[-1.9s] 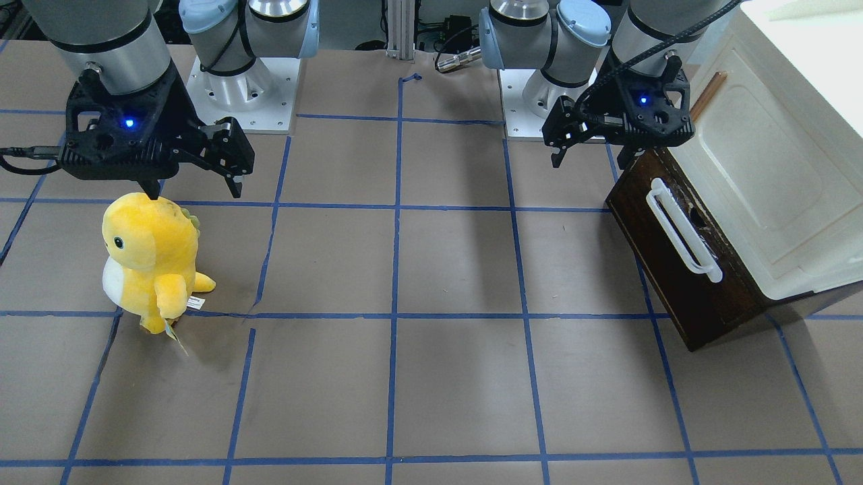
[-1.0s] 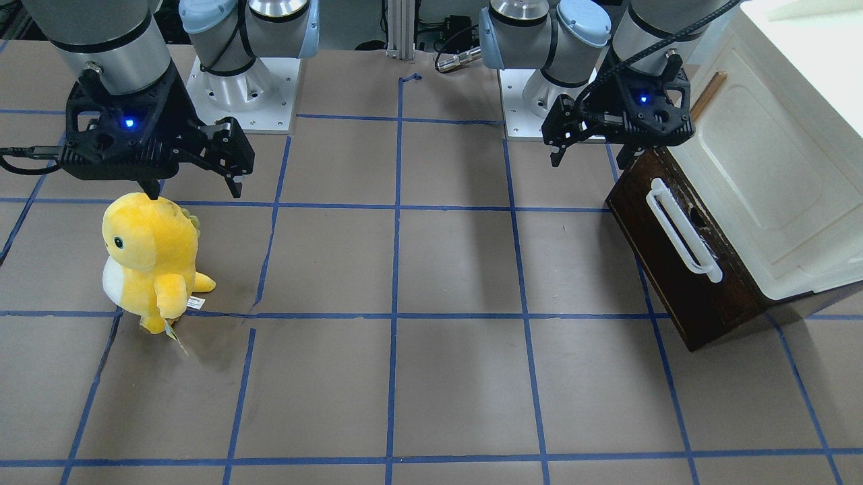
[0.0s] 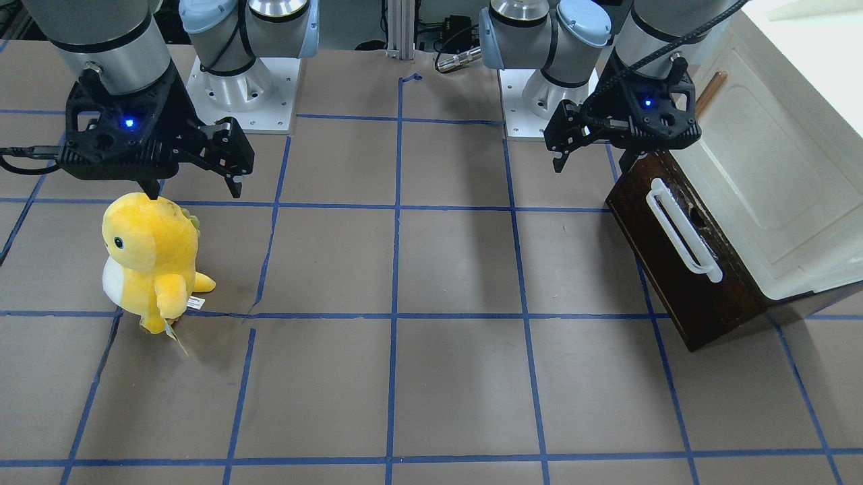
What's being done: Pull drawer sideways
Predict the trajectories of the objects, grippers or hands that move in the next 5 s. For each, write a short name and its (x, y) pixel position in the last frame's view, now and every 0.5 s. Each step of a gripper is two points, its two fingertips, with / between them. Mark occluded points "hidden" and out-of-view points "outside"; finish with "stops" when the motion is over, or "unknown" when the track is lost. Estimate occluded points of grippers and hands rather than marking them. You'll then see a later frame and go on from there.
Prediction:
robot's left gripper: (618, 171)/(558, 171) (634, 198)/(576, 210) (654, 219)/(599, 242) (669, 229)/(618, 257) (677, 240)/(636, 264) (683, 245)/(645, 268) (690, 244)/(652, 267) (693, 242)/(657, 263) (687, 242)/(657, 261) (685, 241)/(660, 256) (683, 239)/(660, 252)

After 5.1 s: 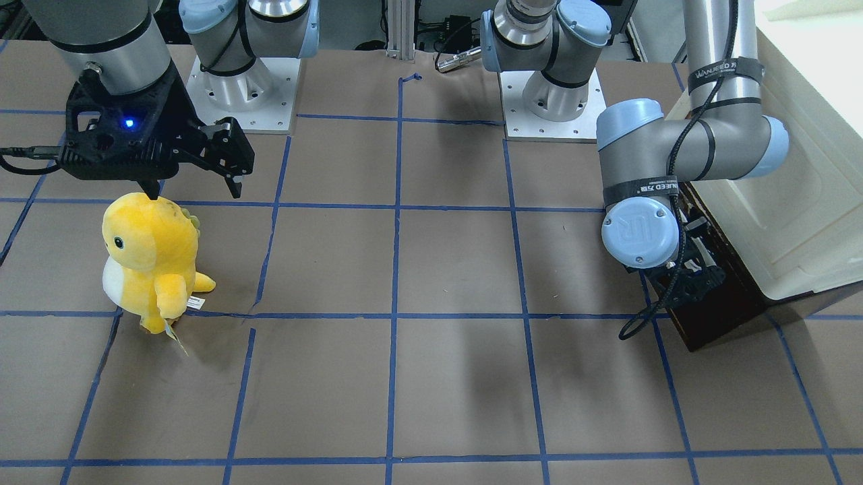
dark brown drawer with white handle: (763, 229) (763, 229) (763, 229) (761, 230) (758, 231) (754, 233) (745, 235) (737, 238) (730, 240) (724, 242) (719, 244)
robot's left gripper: (681, 238)/(661, 251) (673, 240)/(665, 244) (673, 240)/(666, 245) (675, 240)/(667, 245) (674, 242)/(666, 247) (666, 241)/(658, 246) (659, 240)/(651, 245) (650, 240)/(642, 245) (644, 241)/(637, 246) (636, 243)/(629, 248) (629, 245)/(622, 250)

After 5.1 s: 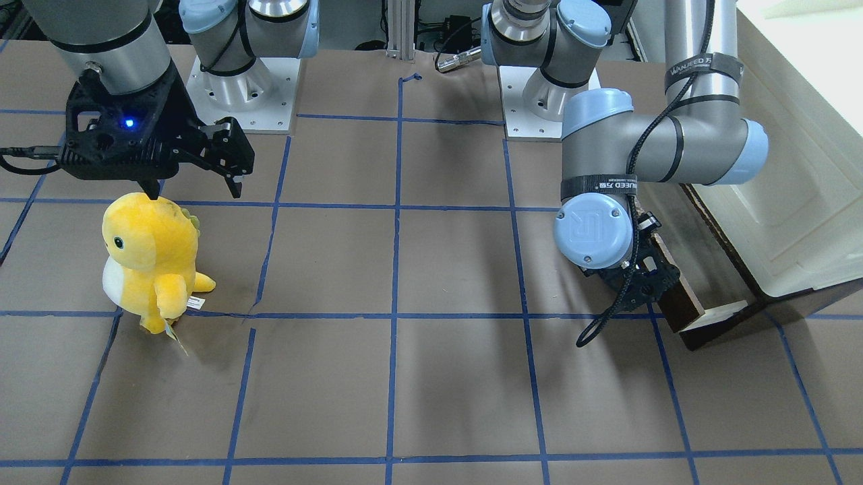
dark brown drawer with white handle: (717, 244) (708, 247) (698, 250) (691, 252) (687, 254) (679, 257) stops
robot's left gripper: (628, 245)/(621, 250) (623, 249)/(616, 254) (611, 256)/(604, 261) (608, 258)/(601, 263) (601, 259)/(594, 264) (593, 259)/(586, 265) (591, 260)/(581, 267) (612, 250)/(570, 281) (622, 234)/(565, 263) (628, 205)/(561, 217) (642, 208)/(574, 207)

